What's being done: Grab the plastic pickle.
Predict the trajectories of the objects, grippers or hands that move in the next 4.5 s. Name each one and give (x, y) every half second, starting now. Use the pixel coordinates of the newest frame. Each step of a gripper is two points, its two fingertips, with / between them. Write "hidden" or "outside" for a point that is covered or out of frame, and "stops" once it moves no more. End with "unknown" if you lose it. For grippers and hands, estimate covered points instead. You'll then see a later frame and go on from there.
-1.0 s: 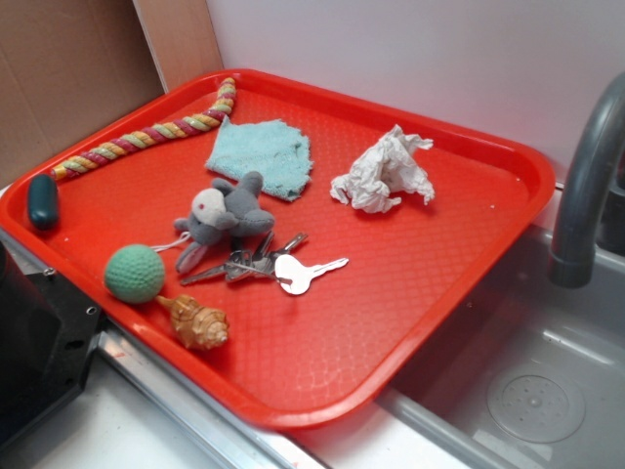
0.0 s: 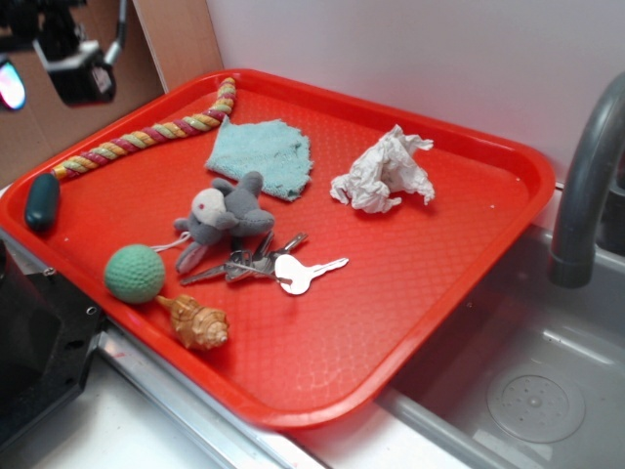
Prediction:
dark green plastic pickle: (43, 201) (43, 201) (55, 197) (71, 195) (102, 189) (142, 180) (139, 182) (135, 183) (146, 182) (135, 171)
robot's right gripper: (11, 107)/(84, 100) outside/(66, 166) (27, 207)/(92, 201) (66, 216)/(124, 220) (104, 155)/(126, 161) (74, 1)/(86, 3) (45, 1)/outside (69, 139)/(133, 127) (119, 191)/(181, 184) (134, 205)/(171, 205)

